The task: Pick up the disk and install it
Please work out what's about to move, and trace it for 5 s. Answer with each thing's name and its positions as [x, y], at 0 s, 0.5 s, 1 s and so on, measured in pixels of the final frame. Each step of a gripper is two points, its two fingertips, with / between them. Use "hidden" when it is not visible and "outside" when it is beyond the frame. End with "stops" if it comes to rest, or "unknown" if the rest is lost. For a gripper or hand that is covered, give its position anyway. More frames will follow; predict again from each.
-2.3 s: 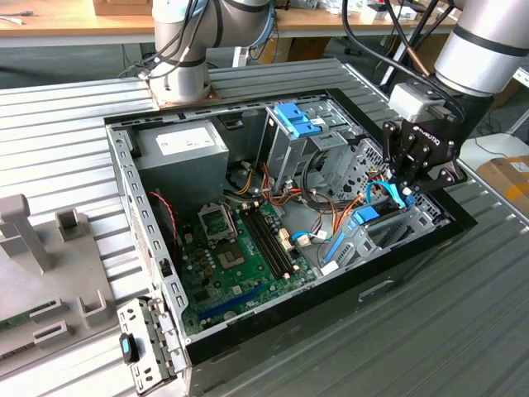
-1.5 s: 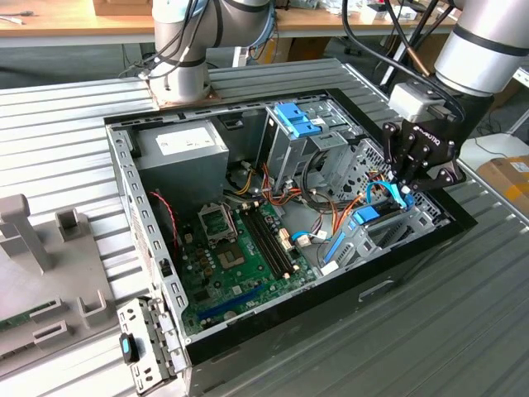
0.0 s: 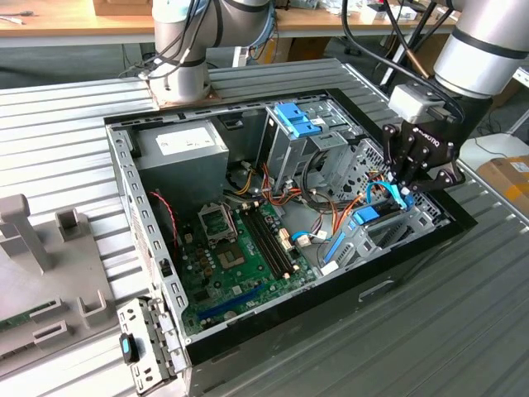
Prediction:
gripper: [392, 197]/[395, 200] [389, 194]/[398, 204] [392, 191]/[401, 200] [398, 181]/[408, 190] [395, 180]/[404, 189] [392, 180]/[401, 190] [392, 180]/[401, 190] [392, 180]/[401, 190] [392, 180]/[401, 190] [393, 178]/[402, 188] [396, 173]/[406, 183]

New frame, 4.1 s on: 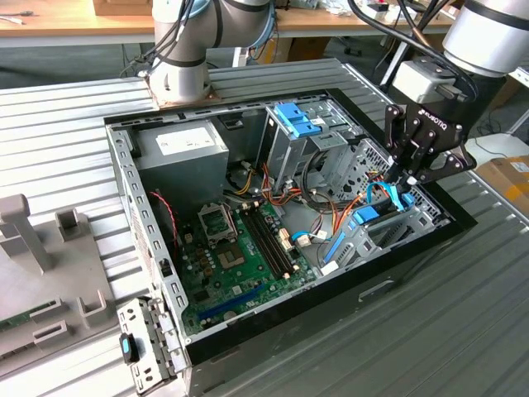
gripper: [392, 180]/[401, 190] [394, 176]/[404, 186] [397, 172]/[407, 182] [400, 168]/[410, 178] [405, 174]/[415, 183] [411, 180]/[422, 190] [416, 190]/[427, 200] [410, 198]/[421, 208] [403, 197]/[414, 208] [400, 199]/[410, 209] [399, 199]/[409, 209]

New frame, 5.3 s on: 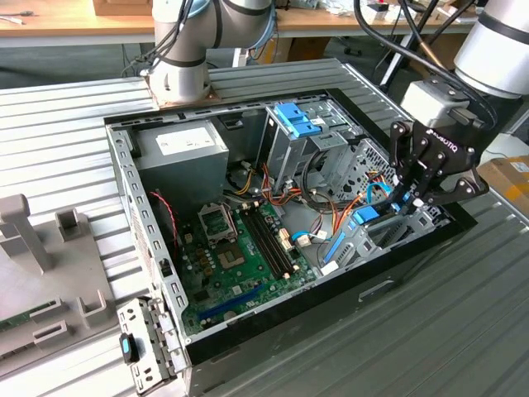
gripper: [397, 200]/[407, 211] [395, 200]/[405, 211] [395, 200]/[406, 210] [398, 207]/[408, 218] [395, 209]/[405, 220] [393, 205]/[404, 216] [393, 206]/[403, 217] [396, 209]/[401, 214] [398, 211]/[398, 211] [389, 201]/[390, 202] [386, 197]/[386, 198]

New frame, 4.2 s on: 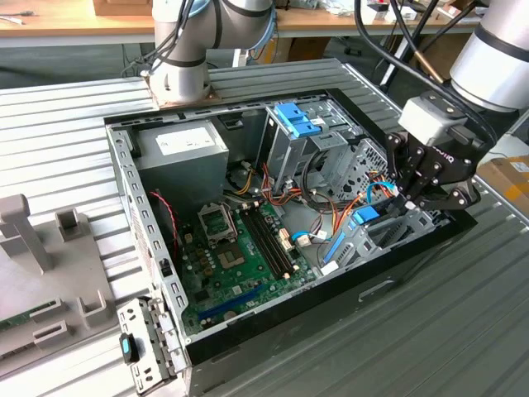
gripper: [397, 209]/[397, 210] [388, 199]/[388, 200] [386, 197]/[386, 198] [389, 201]/[389, 201] [391, 203]/[391, 203] [395, 201]/[395, 201] [396, 208]/[396, 208] [395, 207]/[399, 211] [391, 202]/[405, 215] stops

